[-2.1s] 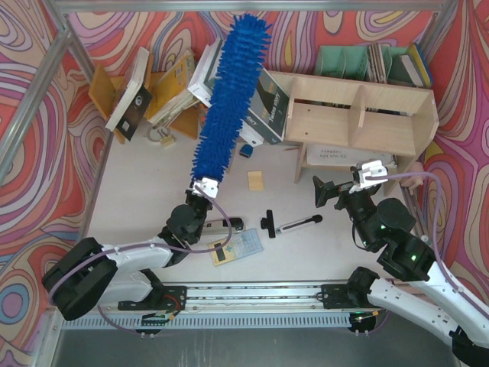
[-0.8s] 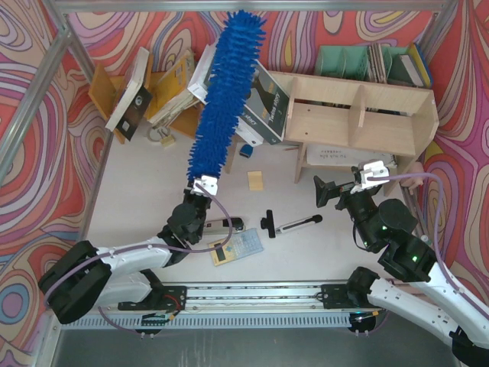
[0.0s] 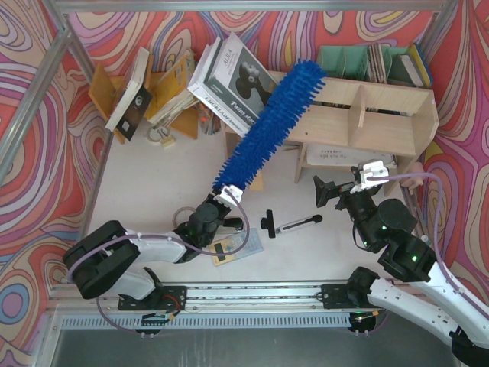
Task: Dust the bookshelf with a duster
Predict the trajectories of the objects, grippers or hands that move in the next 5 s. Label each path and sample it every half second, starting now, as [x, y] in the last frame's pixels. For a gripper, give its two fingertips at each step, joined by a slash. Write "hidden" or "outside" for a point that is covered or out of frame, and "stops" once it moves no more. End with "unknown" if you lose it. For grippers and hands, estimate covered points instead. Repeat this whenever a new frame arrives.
blue microfiber duster: [264, 134] [233, 106] [254, 115] [259, 97] [255, 68] [277, 67] [298, 90] [313, 103] [324, 109] [316, 106] [308, 102]
robot's left gripper: [219, 189]/[225, 192] [206, 178]/[213, 180] [219, 185]/[225, 188] [226, 187]/[233, 191] [225, 146]/[233, 148] [255, 152]/[263, 155] [266, 169]/[274, 172] [275, 181]/[283, 184] [281, 181]/[289, 185] [247, 164]/[256, 167] [259, 173]/[267, 175]

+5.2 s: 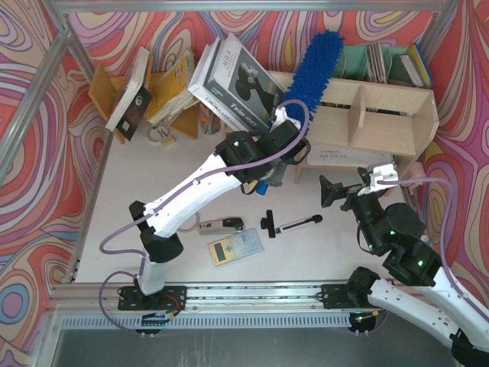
blue microfiber duster: [304, 100] [326, 113] [346, 125] [320, 108] [327, 114] [351, 129] [358, 117] [374, 125] [381, 133] [379, 137] [354, 106]
robot's left gripper: [268, 175]/[276, 178] [283, 187]/[291, 191] [291, 193]/[298, 198] [273, 179]/[281, 183] [279, 181]/[286, 185] [290, 194]/[297, 200] [290, 175]/[297, 181] [306, 183]/[312, 189] [312, 192]/[317, 198] [307, 197]/[312, 203] [296, 174]/[302, 179]
robot's right gripper: [323, 175]/[356, 168] [323, 175]/[356, 168] [325, 175]/[358, 168] [330, 174]/[363, 168] [349, 170]/[383, 171] [369, 169]/[402, 178] stops

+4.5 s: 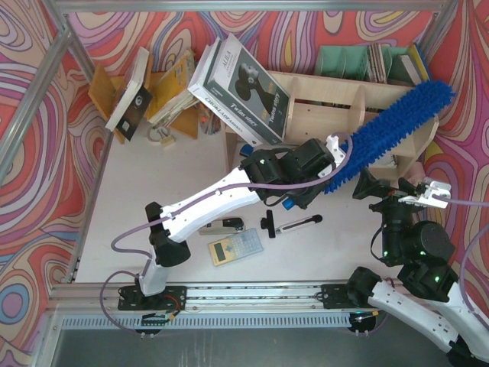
blue microfiber duster: [379, 137] [353, 105] [356, 110] [379, 134] [376, 140] [346, 134] [322, 142] [316, 148] [315, 154] [313, 161] [312, 160]
robot's left gripper: [306, 195]/[312, 201] [293, 171]/[300, 176] [296, 174]/[302, 179] [308, 192]/[314, 198] [307, 207]/[313, 213] [281, 196]/[288, 201] [273, 217]/[281, 221] [261, 241]/[269, 245] [269, 238]/[276, 242] [266, 243]/[273, 248] [265, 235]/[273, 240]

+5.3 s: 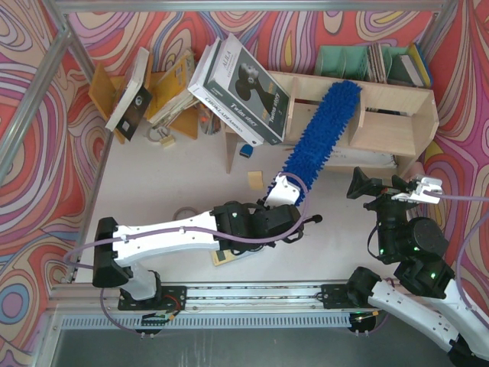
blue microfiber duster: [315, 144] [313, 157] [295, 158] [297, 156] [300, 156] [294, 155] [290, 147] [286, 137] [299, 134] [307, 150] [302, 160]
robot's left gripper: [266, 225]/[273, 230] [266, 236]/[273, 240] [256, 235]/[263, 238] [259, 234]/[267, 238] [266, 233]/[274, 237] [256, 232]/[264, 235] [251, 221]/[259, 224] [252, 216]/[260, 219] [263, 217]/[271, 221] [266, 228]/[273, 232] [250, 236]/[257, 240]
robot's right gripper: [358, 168]/[391, 174] [358, 168]/[391, 174] [358, 168]/[391, 174] [354, 163]/[387, 169] [340, 169]/[372, 173] stops

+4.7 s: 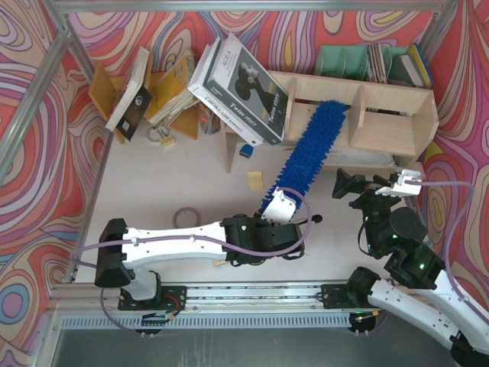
blue microfiber duster: [303, 162] [300, 157] [297, 157] [286, 156] [306, 159] [317, 151] [337, 140] [361, 147] [359, 162] [359, 171] [369, 152]
robot's left gripper: [259, 236]/[266, 240] [249, 231]/[256, 235] [262, 234]/[269, 238] [249, 232]/[257, 236] [265, 233]/[272, 237] [269, 231]/[276, 235] [273, 219]/[281, 224] [307, 223]/[313, 229] [307, 229]/[313, 235] [296, 231]/[301, 237] [312, 212]/[318, 218]
robot's right gripper: [341, 170]/[373, 174] [341, 169]/[373, 174] [342, 169]/[373, 174] [341, 170]/[373, 175] [342, 170]/[373, 175] [350, 164]/[381, 171] [357, 139]/[390, 149] [371, 129]/[404, 143] [370, 131]/[403, 144] [365, 133]/[399, 147] [367, 136]/[400, 150]

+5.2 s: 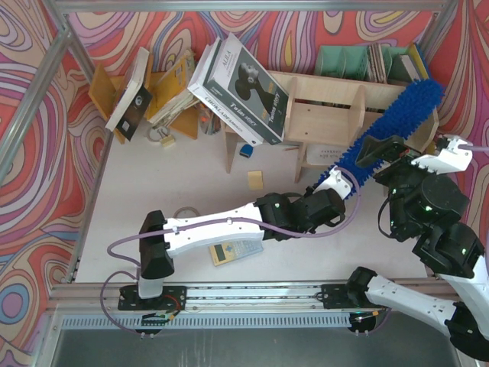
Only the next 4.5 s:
blue microfiber duster: [373, 146] [370, 149] [368, 152] [364, 155] [352, 159] [358, 160] [369, 163] [355, 160] [358, 162] [363, 158]
robot's left gripper: [310, 209]/[316, 215] [304, 220]/[310, 226] [308, 215]/[314, 220] [306, 217]/[312, 222] [297, 225]/[303, 230] [303, 223]/[309, 229] [313, 227]/[320, 233] [296, 225]/[303, 230] [309, 226]/[316, 231] [297, 223]/[303, 228]
robot's right gripper: [369, 138]/[401, 152] [370, 140]/[402, 154] [369, 141]/[401, 155] [368, 144]/[400, 158] [366, 145]/[398, 159] [372, 147]/[402, 162] [372, 147]/[403, 162] [369, 148]/[400, 163] stops

